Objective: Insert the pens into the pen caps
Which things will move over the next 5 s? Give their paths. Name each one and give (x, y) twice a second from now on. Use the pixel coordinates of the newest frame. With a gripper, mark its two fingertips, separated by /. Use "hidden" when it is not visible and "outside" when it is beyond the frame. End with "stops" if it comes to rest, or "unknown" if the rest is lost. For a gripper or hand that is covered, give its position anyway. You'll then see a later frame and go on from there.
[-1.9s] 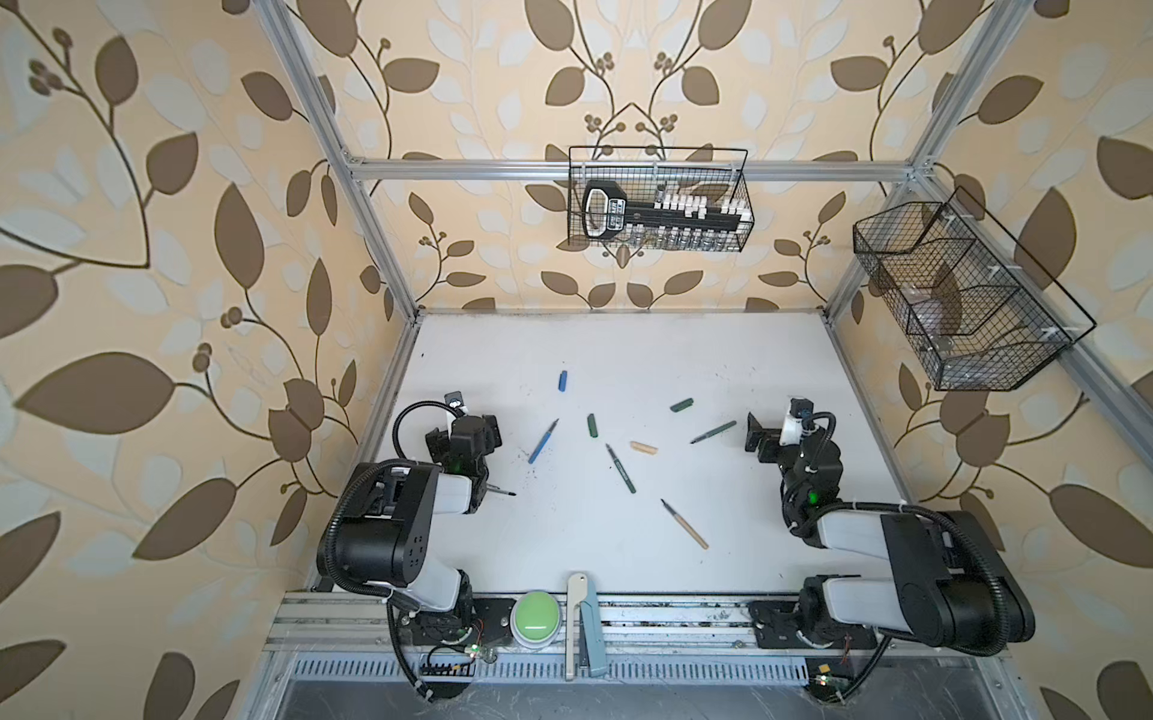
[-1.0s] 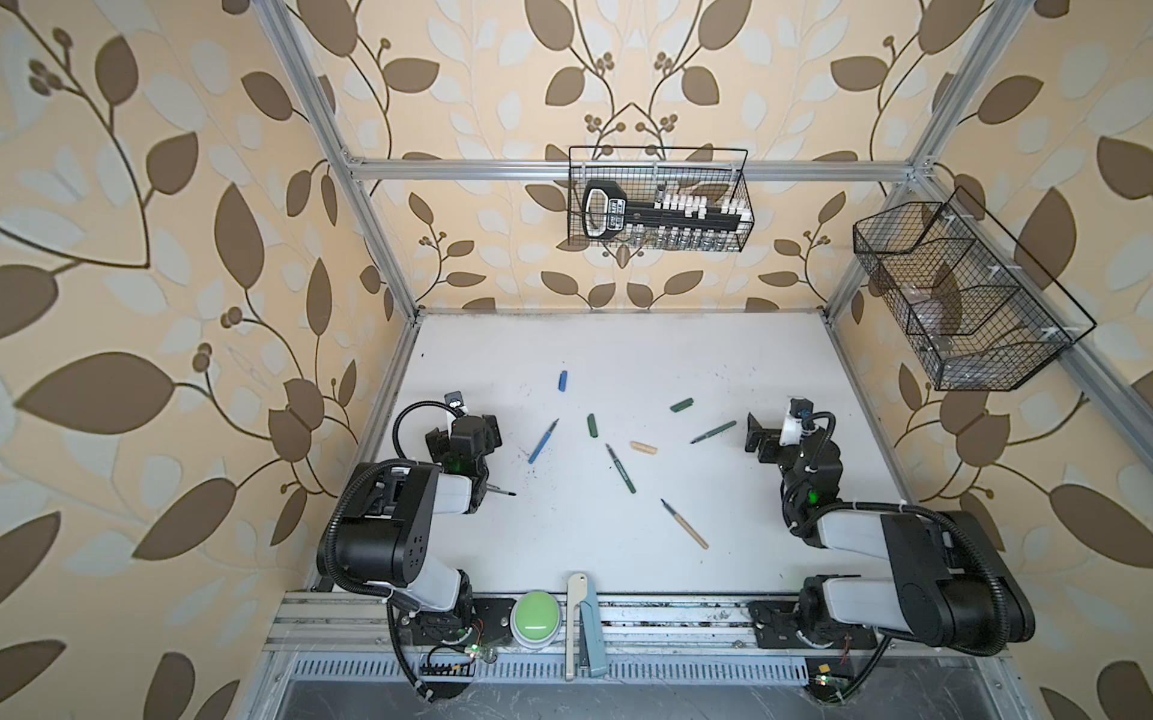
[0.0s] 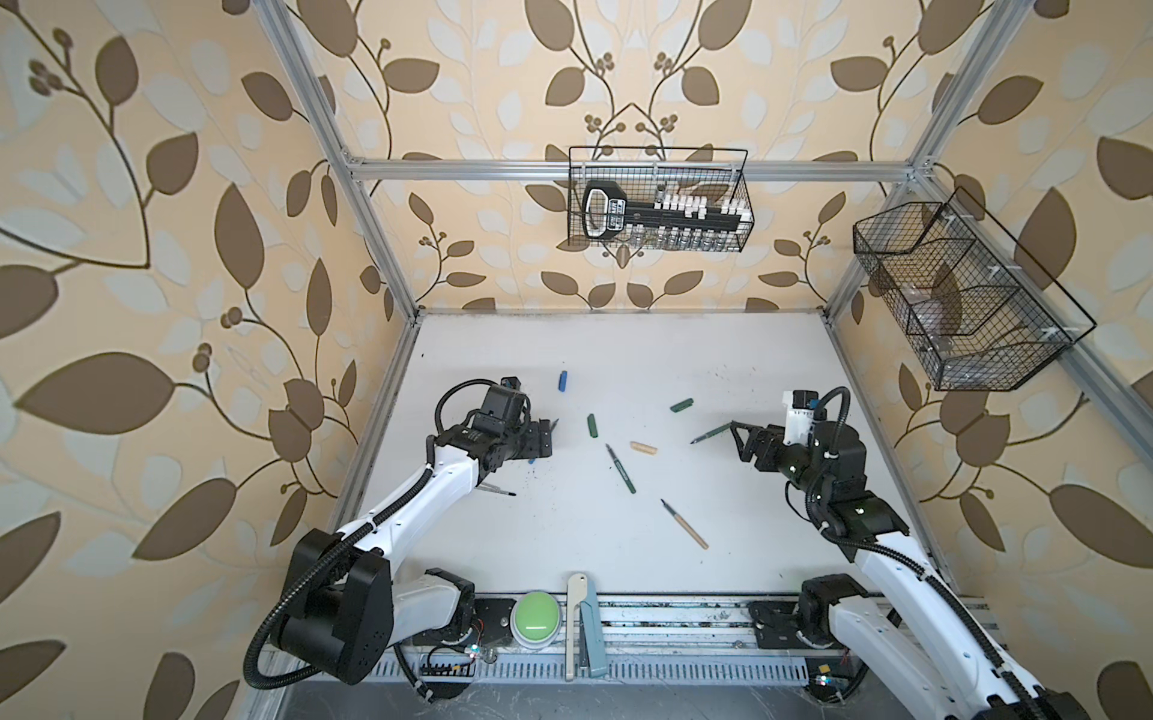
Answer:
blue pen: (542, 441) (542, 441) (542, 441) (543, 441) (553, 441) (574, 440) (601, 439) (614, 441) (616, 441) (619, 436) (623, 429)
left gripper: (550, 450)/(550, 427) (551, 454)/(548, 432) (549, 451)/(542, 439) (547, 449)/(539, 444) (554, 449)/(549, 445) (574, 450)/(570, 445) (599, 451)/(597, 445) (613, 453)/(611, 446) (614, 454)/(612, 446) (624, 453)/(617, 443) (637, 452)/(623, 438)
right gripper: (739, 448)/(731, 423) (722, 463)/(710, 441) (716, 465)/(703, 443) (710, 465)/(697, 444) (695, 464)/(682, 443) (663, 462)/(652, 444) (633, 450)/(621, 432) (623, 444)/(613, 427) (620, 436)/(612, 424) (621, 428)/(615, 418) (623, 420)/(618, 411)

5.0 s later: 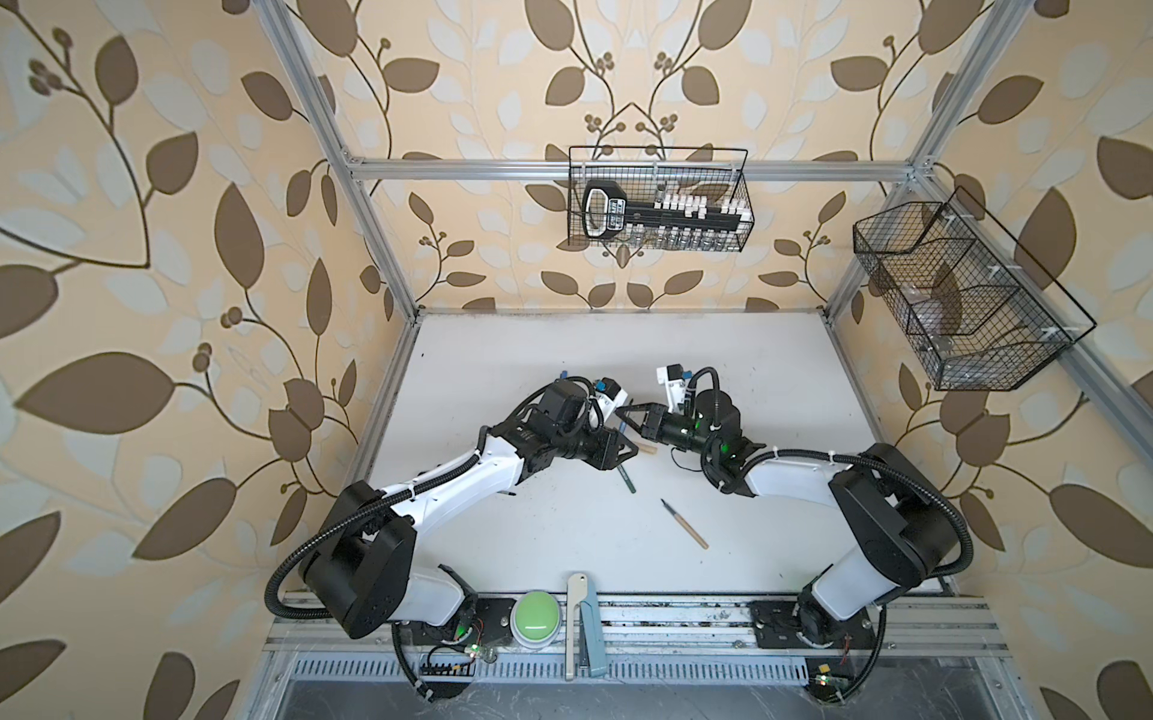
blue pen: (623, 428) (629, 426) (637, 425) (629, 425) (621, 425) (618, 425) (618, 426) (599, 420) (565, 413) (546, 414) (540, 417)
left gripper: (638, 452)/(623, 437) (636, 450)/(621, 436) (627, 446)/(617, 435) (631, 449)/(619, 440) (631, 451)/(618, 441) (631, 449)/(616, 439) (629, 448)/(616, 441) (608, 442)/(597, 437) (574, 433)/(563, 432) (555, 434)/(544, 434) (549, 437)/(539, 437)
right gripper: (623, 419)/(618, 410) (629, 417)/(625, 408) (635, 411)/(632, 402) (627, 412)/(623, 405) (619, 412)/(615, 405) (616, 414)/(613, 405) (616, 416)/(611, 407) (627, 386)/(621, 371) (597, 377)/(594, 362) (565, 388)/(565, 373) (558, 391)/(562, 377)

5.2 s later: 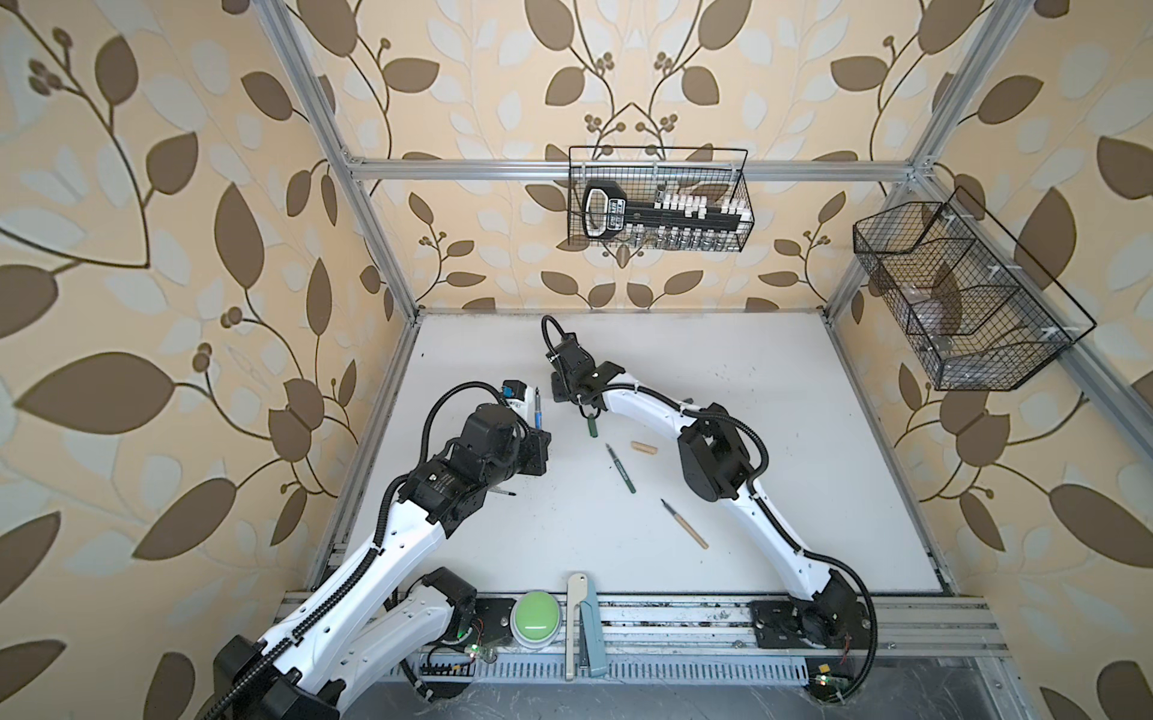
blue pen: (539, 418) (533, 425) (533, 425) (534, 425) (539, 426) (558, 430) (570, 432) stops
left gripper: (548, 437)/(537, 437) (542, 445)/(531, 445) (542, 445)/(531, 445) (543, 445)/(532, 445) (548, 446)/(537, 445) (567, 451)/(556, 448) (578, 453)/(567, 449) stops
right gripper: (557, 391)/(562, 378) (557, 389)/(566, 380) (557, 387)/(565, 380) (566, 393)/(574, 386) (599, 415)/(606, 407) (629, 414)/(634, 403) (631, 405)/(636, 395) (617, 415)/(626, 408) (607, 420)/(618, 414) (616, 425)/(627, 420) (626, 421)/(636, 416)

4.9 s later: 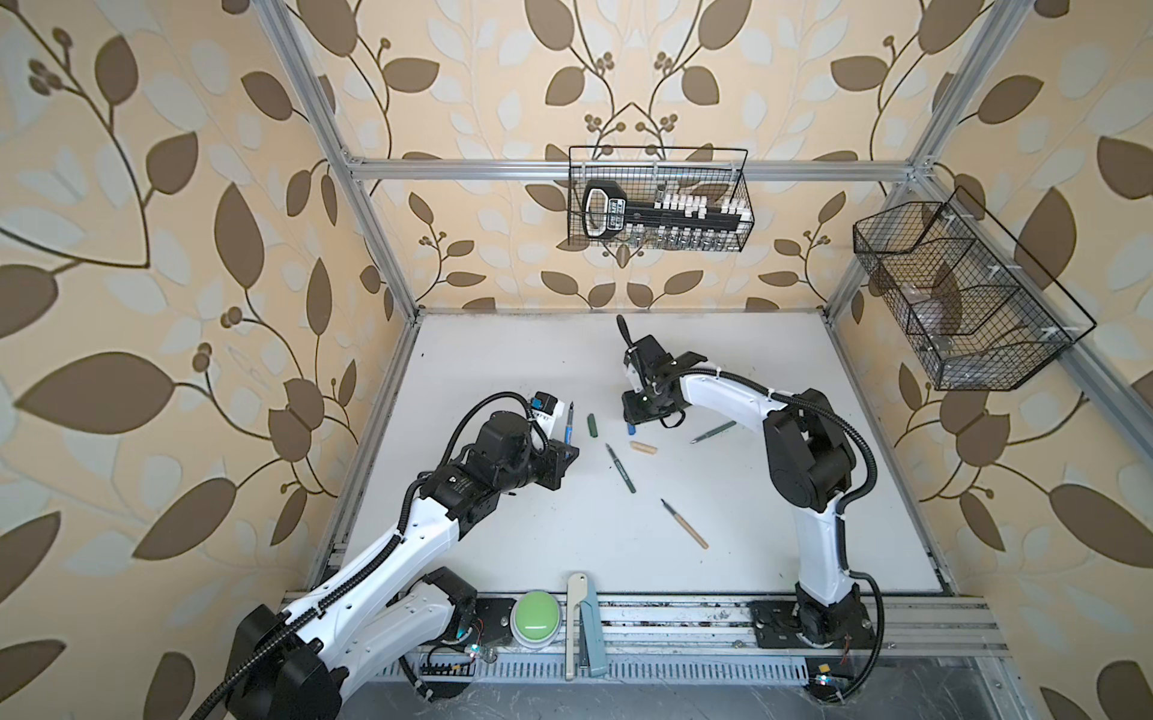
blue pen: (569, 432) (569, 432) (569, 432) (572, 430) (592, 435) (622, 437) (642, 436) stops
blue pen cap: (631, 425) (631, 425) (631, 425) (633, 423) (650, 426) (664, 408) (679, 383) (677, 380) (668, 382) (661, 383) (658, 392)
left gripper: (578, 452)/(568, 448) (578, 452)/(568, 448) (578, 452)/(568, 448) (581, 450)/(571, 447) (599, 455)/(589, 451) (628, 455)/(617, 450) (647, 450)/(637, 446) (656, 446)/(645, 443) stops
right gripper: (627, 419)/(636, 414) (623, 425)/(636, 420) (623, 428)/(636, 423) (628, 428)/(637, 423) (645, 428)/(654, 423) (663, 411)/(663, 403) (679, 385)/(677, 376) (675, 382)/(675, 373) (666, 384)/(668, 375) (659, 385)/(661, 376) (658, 394)/(660, 385)

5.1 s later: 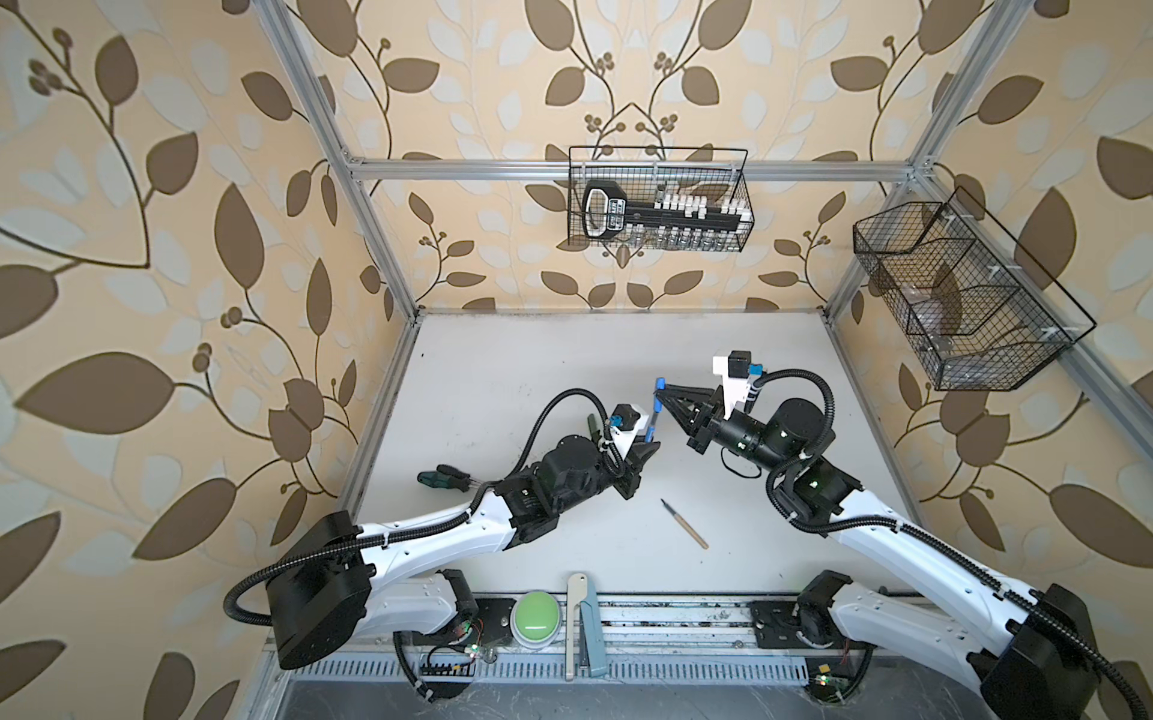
right gripper: (658, 396)/(659, 387) (654, 403)/(656, 394) (654, 408)/(657, 401) (656, 417)/(662, 403) (659, 418)/(670, 398) (679, 373)/(695, 357) (674, 385)/(691, 372) (668, 395)/(685, 381) (662, 398)/(676, 383) (651, 403)/(664, 390) (649, 405)/(656, 394)

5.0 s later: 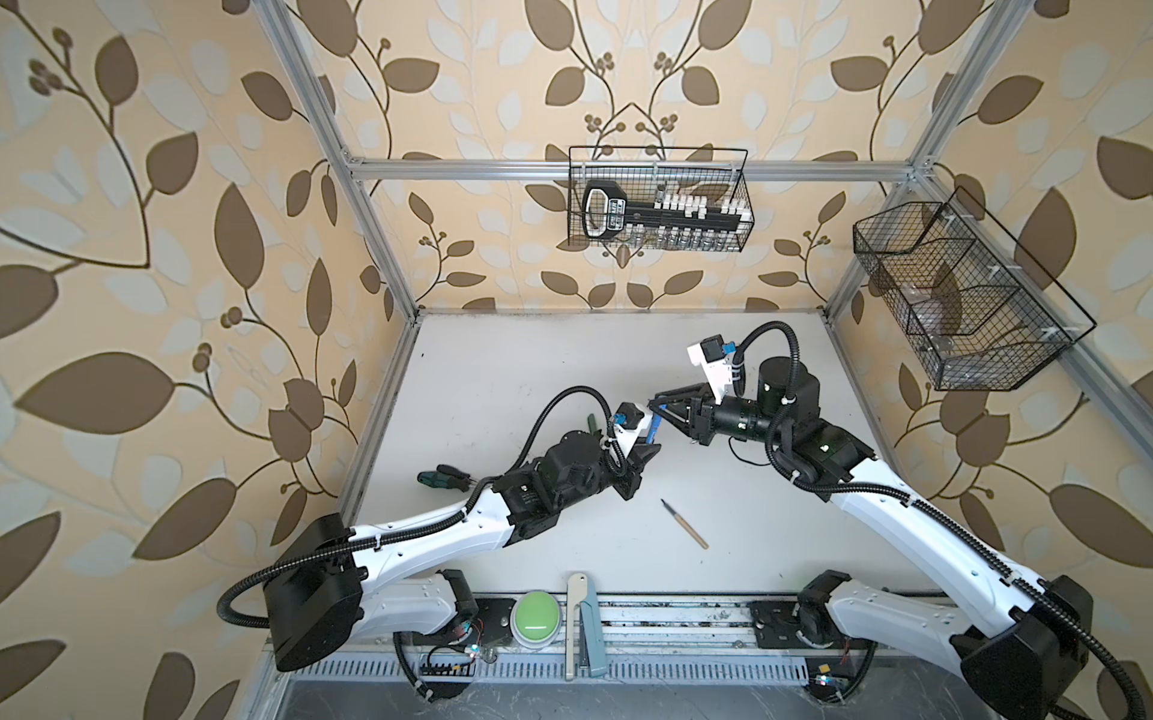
blue pen: (650, 432) (645, 429) (640, 421) (630, 420) (628, 418) (639, 404) (633, 407) stops
blue pen cap: (658, 412) (656, 409) (655, 405) (646, 405) (643, 400) (649, 380) (637, 382) (644, 383) stops
left gripper: (659, 446)/(647, 443) (653, 439)/(640, 436) (649, 428)/(636, 424) (638, 429)/(626, 423) (634, 433)/(622, 423) (645, 421)/(632, 415) (642, 425)/(629, 420) stops
right gripper: (649, 405)/(656, 394) (647, 399)/(653, 390) (652, 389)/(657, 380) (648, 393)/(651, 384) (642, 404)/(646, 395) (653, 412)/(662, 402) (657, 405)/(665, 394) (646, 385)/(653, 374) (638, 373)/(645, 362) stops

